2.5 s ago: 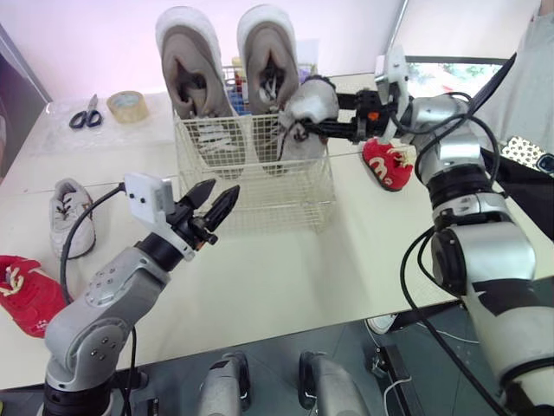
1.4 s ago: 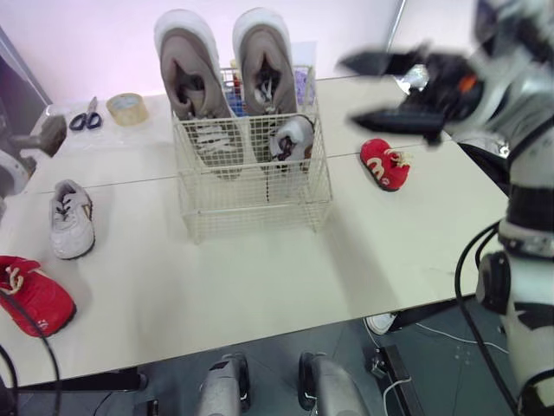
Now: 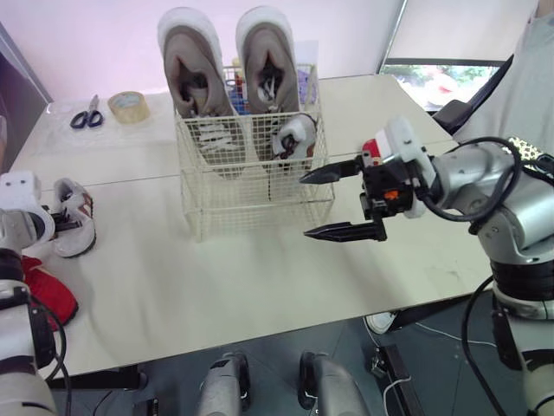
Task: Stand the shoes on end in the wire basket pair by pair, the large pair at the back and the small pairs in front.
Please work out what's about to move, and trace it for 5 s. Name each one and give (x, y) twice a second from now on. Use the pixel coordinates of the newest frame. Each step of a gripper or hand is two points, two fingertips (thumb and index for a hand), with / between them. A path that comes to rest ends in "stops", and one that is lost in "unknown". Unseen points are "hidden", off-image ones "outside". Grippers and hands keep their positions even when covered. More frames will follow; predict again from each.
small white sneaker: (74, 218) (62, 116) (190, 73) (233, 104) (244, 139) (250, 160) (248, 160) (244, 161) (239, 162) (238, 162) (235, 163)
small red shoe: (387, 164) (389, 166) (389, 167) (389, 167) (389, 167) (389, 167) (389, 166) (383, 165) (378, 163) (374, 161) (368, 161)
phone in spotted case: (532, 154) (532, 157) hidden hidden hidden (530, 159) (530, 159) (523, 155) (517, 153) (517, 152) (512, 151)
left gripper: (73, 211)/(83, 224) (55, 115)/(43, 98) (166, 79)/(173, 65) (205, 108)/(219, 97) (199, 134)/(226, 128) (194, 153)/(231, 156) (192, 161)/(232, 179) (247, 217)/(282, 241) (246, 210)/(285, 230) (240, 214)/(279, 231) (226, 201)/(267, 218)
right gripper: (299, 180)/(304, 233) (316, 147)/(317, 193) (342, 123)/(341, 155) (339, 144)/(336, 176) (336, 151)/(331, 180) (344, 156)/(335, 182) (367, 160)/(353, 179) (424, 169)/(393, 176) (409, 168)/(380, 174) (390, 161)/(364, 171) (381, 164)/(369, 170)

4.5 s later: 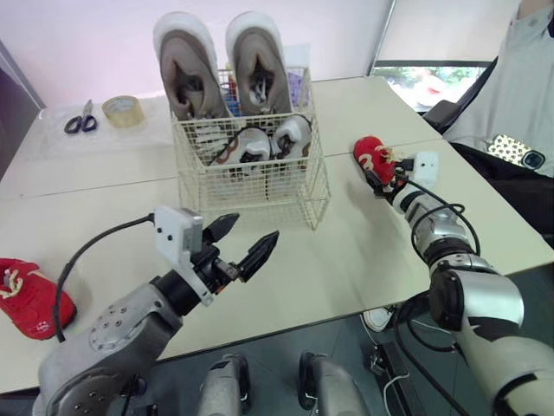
small red shoe: (374, 161) (368, 161) (437, 0) (268, 28) (194, 71) (179, 54) (191, 32) (214, 40) (226, 56) (250, 106) (274, 155)
left gripper: (240, 214)/(279, 231) (226, 201)/(267, 218) (160, 133)/(196, 141) (109, 52)/(131, 25) (130, 57)/(143, 30) (142, 54)/(147, 33) (155, 41)/(154, 17) (176, 59)/(183, 40) (182, 93)/(200, 82) (190, 149)/(211, 146) (198, 205)/(222, 211)
right gripper: (390, 161)/(364, 171) (381, 164)/(369, 170) (459, 7)/(448, 9) (320, 27)/(316, 37) (280, 65)/(275, 94) (281, 52)/(272, 63) (266, 27)/(258, 6) (247, 7)/(239, 0) (257, 28)/(248, 26) (272, 73)/(264, 92) (287, 117)/(279, 157)

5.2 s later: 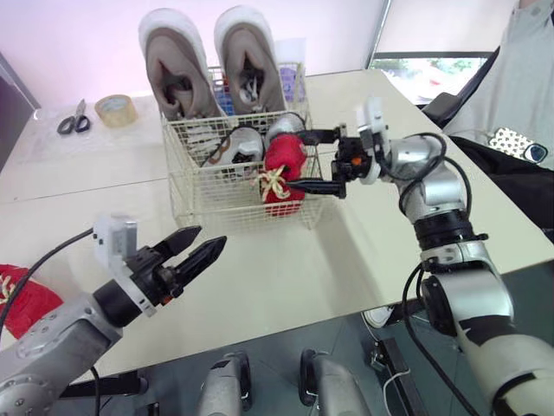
small red shoe: (284, 175) (288, 176) (292, 177) (292, 178) (294, 178) (300, 178) (297, 177) stops
small red shoe: (22, 305) (21, 309) (20, 312) (22, 306) (24, 300) (26, 299) (24, 302) (11, 289) (61, 163) (167, 106) (218, 147)
phone in spotted case: (518, 146) hidden hidden hidden (519, 151) (513, 151) (509, 149) (508, 150) (506, 151) (502, 151) (504, 145)
left gripper: (202, 227)/(227, 237) outside outside outside outside outside outside outside (74, 76)/(74, 55) (141, 98)/(149, 83) (193, 140)/(206, 133)
right gripper: (293, 135)/(285, 184) (301, 130)/(305, 185) (308, 124)/(325, 185) (303, 160)/(320, 215) (301, 194)/(317, 244) (311, 219)/(325, 269) (317, 218)/(330, 267) (321, 213)/(332, 261) (331, 202)/(339, 245) (346, 200)/(349, 239) (349, 198)/(350, 235)

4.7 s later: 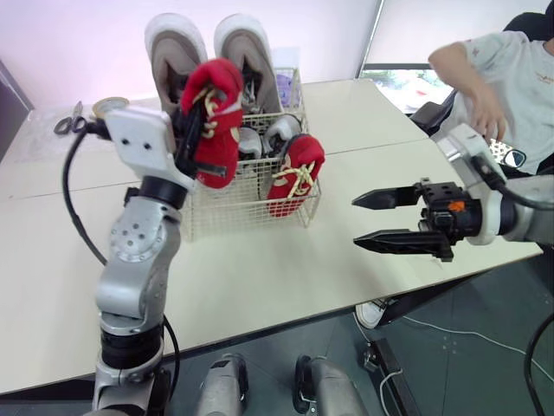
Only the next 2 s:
small white sneaker: (277, 154) (276, 154) (263, 158) (268, 158) (268, 154)
small white sneaker: (228, 163) (227, 164) (214, 169) (220, 169) (219, 166)
small red shoe: (294, 175) (293, 175) (280, 179) (285, 179) (286, 177)
small red shoe: (213, 122) (222, 164) (211, 183) (207, 188) (207, 188)
phone in spotted case: (499, 151) (507, 140) (465, 110) (483, 99) (483, 92)
left gripper: (186, 113)/(200, 102) (197, 159)/(210, 153) (169, 169)/(212, 172) (153, 179)/(188, 181) (129, 230)/(161, 234)
right gripper: (351, 203)/(353, 241) (348, 195)/(347, 231) (341, 190)/(339, 224) (338, 193)/(338, 226) (343, 208)/(343, 241)
person's hand: (507, 132)/(499, 142) (499, 131)/(495, 146) (466, 111)/(474, 127) (482, 100)/(489, 117) (482, 94)/(488, 111)

